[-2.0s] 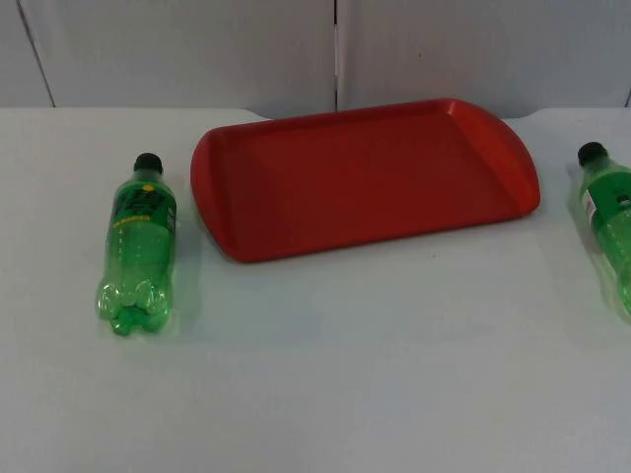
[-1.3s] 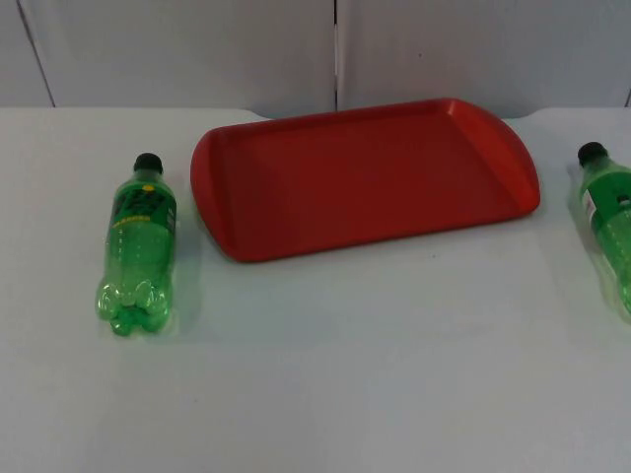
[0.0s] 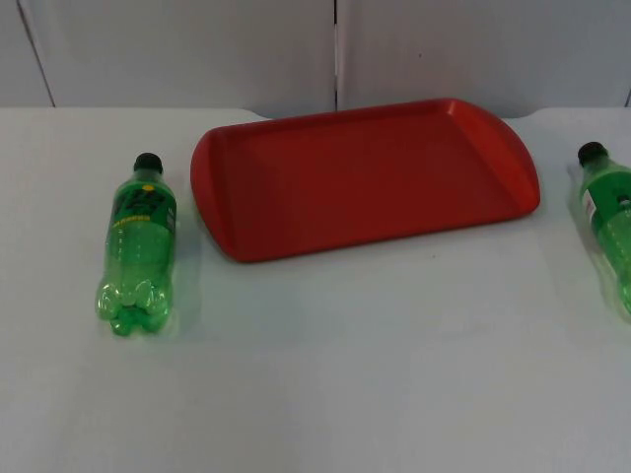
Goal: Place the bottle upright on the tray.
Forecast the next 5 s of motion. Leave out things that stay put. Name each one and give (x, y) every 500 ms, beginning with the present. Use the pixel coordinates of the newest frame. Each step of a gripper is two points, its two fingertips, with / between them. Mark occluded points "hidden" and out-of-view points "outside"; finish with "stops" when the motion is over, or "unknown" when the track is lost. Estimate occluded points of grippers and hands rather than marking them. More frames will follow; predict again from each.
robot's left gripper: outside outside outside outside outside (68, 47)/(159, 27) (82, 126)/(170, 112) (89, 196)/(174, 185) (102, 225)/(182, 214) (107, 238)/(185, 229) (125, 238)/(166, 234)

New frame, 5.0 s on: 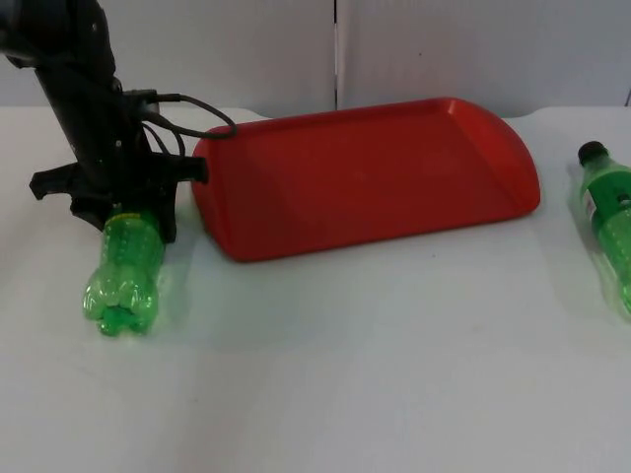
green plastic soda bottle: (130, 249) (128, 195) (117, 59) (164, 15) hidden (229, 1) (252, 22) (270, 48) (284, 62) (292, 89) (294, 98)
robot's left gripper: (125, 238)/(166, 234) (123, 207)/(165, 202) (106, 13)/(151, 4) outside outside outside outside outside outside (287, 46)/(323, 56) (289, 56)/(325, 67)

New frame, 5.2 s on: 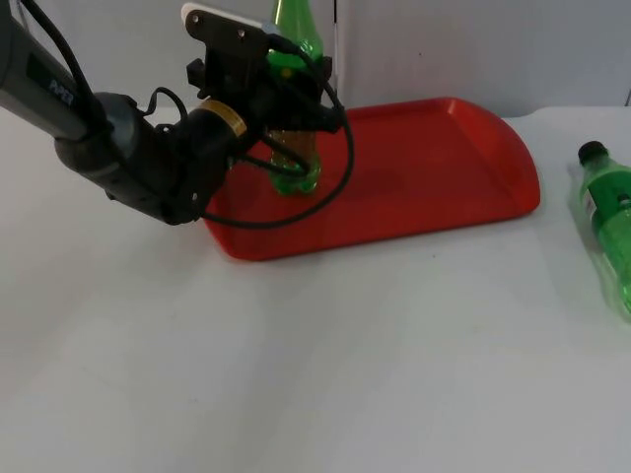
robot's left gripper: (288, 56)/(328, 68) (283, 48)/(333, 63) (281, 46)/(348, 70) (258, 71)/(327, 87) (247, 102)/(317, 120) (218, 98)/(294, 118) (183, 57)/(268, 79) outside outside outside outside

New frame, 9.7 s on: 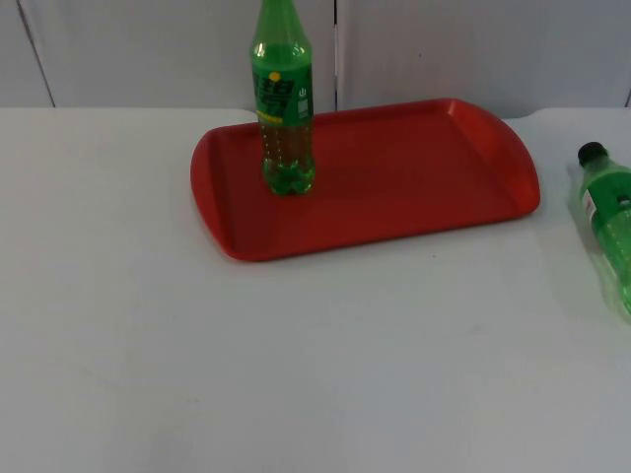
green plastic soda bottle: (614, 223) (614, 223) (614, 223) (614, 223) (614, 223) (614, 223) (614, 223) (616, 223) (619, 223) (621, 201) (627, 122)
robot's right gripper: outside outside outside outside outside (618, 149)/outside (587, 177)/outside (574, 216)/outside (583, 214)/outside (588, 208)/outside (617, 85)/outside

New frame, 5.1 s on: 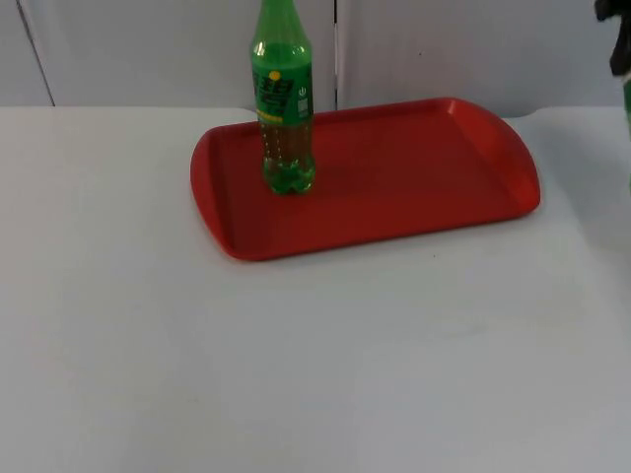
green plastic soda bottle: (628, 103) (611, 37) (518, 33) (468, 30) (462, 23) (471, 40) (452, 54) (441, 66) (442, 77) (441, 82) (425, 81)
robot's right gripper: (624, 59)/outside outside outside outside outside outside outside (424, 40)/(456, 29) (423, 50)/(455, 38) (423, 58)/(455, 46) (420, 60)/(467, 46)

